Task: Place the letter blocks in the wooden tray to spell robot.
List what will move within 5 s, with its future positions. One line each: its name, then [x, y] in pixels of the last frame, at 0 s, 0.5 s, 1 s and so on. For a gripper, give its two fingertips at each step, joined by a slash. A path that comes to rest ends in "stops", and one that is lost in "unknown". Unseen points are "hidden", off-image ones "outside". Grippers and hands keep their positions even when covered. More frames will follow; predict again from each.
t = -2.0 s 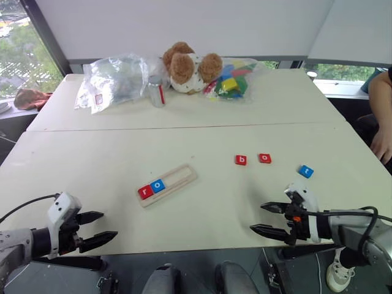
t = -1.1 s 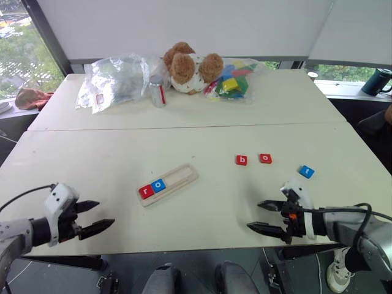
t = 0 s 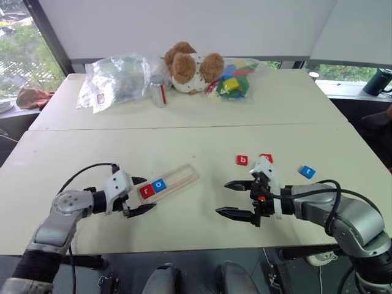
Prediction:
wooden tray: [168, 185] [183, 183] [202, 181] [206, 180] [206, 180] [206, 180] [207, 180] [206, 180] stops
red letter r block: [147, 191] [163, 186] [182, 180] [186, 177] [185, 177] [186, 177] [187, 177] [186, 177] stops
blue letter o block: [159, 185] [175, 183] [194, 179] [199, 178] [198, 178] [198, 178] [200, 178] [198, 178] stops
red letter b block: [242, 160] [243, 160] [245, 161] [242, 160] [239, 159] [240, 157] [264, 169] [274, 186] [273, 186] [270, 184] [249, 171]
left gripper: [147, 180]/[156, 204] [166, 174]/[171, 198] [186, 169]/[187, 193] [185, 166]/[184, 190] [151, 157]/[156, 182] [148, 152]/[156, 178] [162, 154]/[169, 181] [171, 156]/[178, 183] [163, 168]/[166, 195] [162, 174]/[164, 202] [155, 174]/[159, 201]
right gripper: [224, 186]/[215, 210] [240, 182]/[228, 204] [260, 178]/[244, 197] [260, 164]/[240, 175] [246, 155]/[225, 163] [245, 155]/[233, 160] [271, 167]/[255, 171] [282, 182]/[260, 183] [281, 173]/[267, 192] [272, 174]/[268, 197] [249, 164]/[247, 178]

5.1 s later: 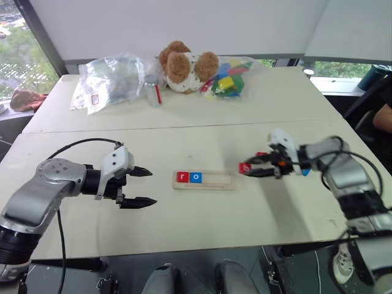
red letter b block: [245, 168] [220, 176] [212, 177] [206, 177] [203, 177] stops
red letter o block: [262, 157] hidden hidden hidden hidden hidden [267, 158] [262, 156] [260, 160] [273, 175] [273, 179]
left gripper: [153, 174]/[157, 201] [152, 178]/[158, 205] [152, 179]/[159, 205] [153, 177]/[160, 203] [153, 175]/[160, 201] [154, 173]/[160, 198] [165, 169]/[172, 196] [177, 158]/[184, 184] [177, 160]/[184, 186] [183, 161]/[190, 187] [180, 165]/[183, 193]
right gripper: [244, 162]/[243, 174] [219, 170]/[220, 183] [211, 170]/[212, 183] [204, 170]/[205, 183] [201, 168]/[202, 186] [200, 165]/[202, 190] [238, 129]/[224, 147] [272, 153]/[254, 155] [267, 158]/[254, 162] [279, 173]/[265, 176] [279, 168]/[266, 180]

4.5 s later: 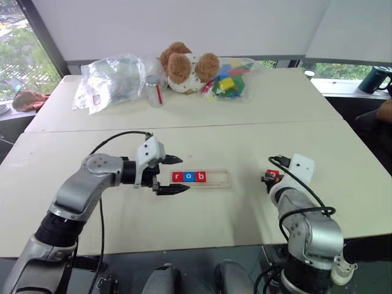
red letter o block: [273, 175] [273, 179] [273, 183] [271, 182] [251, 174] [219, 171] [214, 176] stops
left gripper: [183, 161]/[190, 187] [180, 165]/[183, 193] [176, 170]/[177, 199] [172, 172]/[173, 202] [167, 172]/[168, 201] [161, 175]/[163, 203] [161, 176]/[165, 204] [162, 175]/[167, 202] [163, 173]/[167, 201] [163, 171]/[168, 199] [165, 170]/[170, 198]
right gripper: [279, 173]/[265, 176] [279, 168]/[266, 180] [278, 164]/[266, 185] [270, 172]/[266, 193] [252, 167]/[249, 180] [219, 164]/[218, 177] [213, 169]/[214, 182] [209, 170]/[210, 184] [212, 164]/[213, 184] [214, 159]/[215, 183] [224, 151]/[220, 173]

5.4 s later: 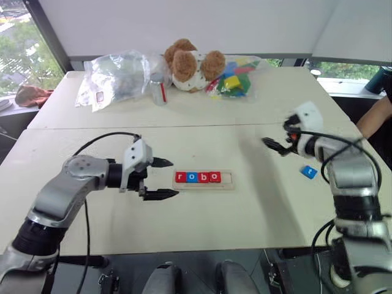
blue letter t block: [309, 172] [304, 168] [301, 168] [279, 167] [255, 167] [253, 165] [255, 165] [252, 166] [231, 170] [226, 175] [222, 176]
left gripper: [174, 164]/[179, 192] [190, 163]/[196, 190] [187, 167]/[194, 195] [184, 164]/[191, 191] [182, 162]/[189, 189] [176, 163]/[181, 190] [167, 165]/[172, 192] [163, 165]/[168, 192] [160, 165]/[164, 192] [161, 165]/[167, 191] [163, 164]/[168, 191]
right gripper: [284, 126]/[262, 139] [311, 167]/[290, 171] [306, 167]/[292, 164] [286, 166]/[269, 164] [263, 163]/[242, 164] [262, 150]/[246, 167] [257, 154]/[251, 175] [254, 159]/[250, 173] [231, 163]/[230, 176] [226, 169]/[227, 182] [221, 170]/[222, 183]

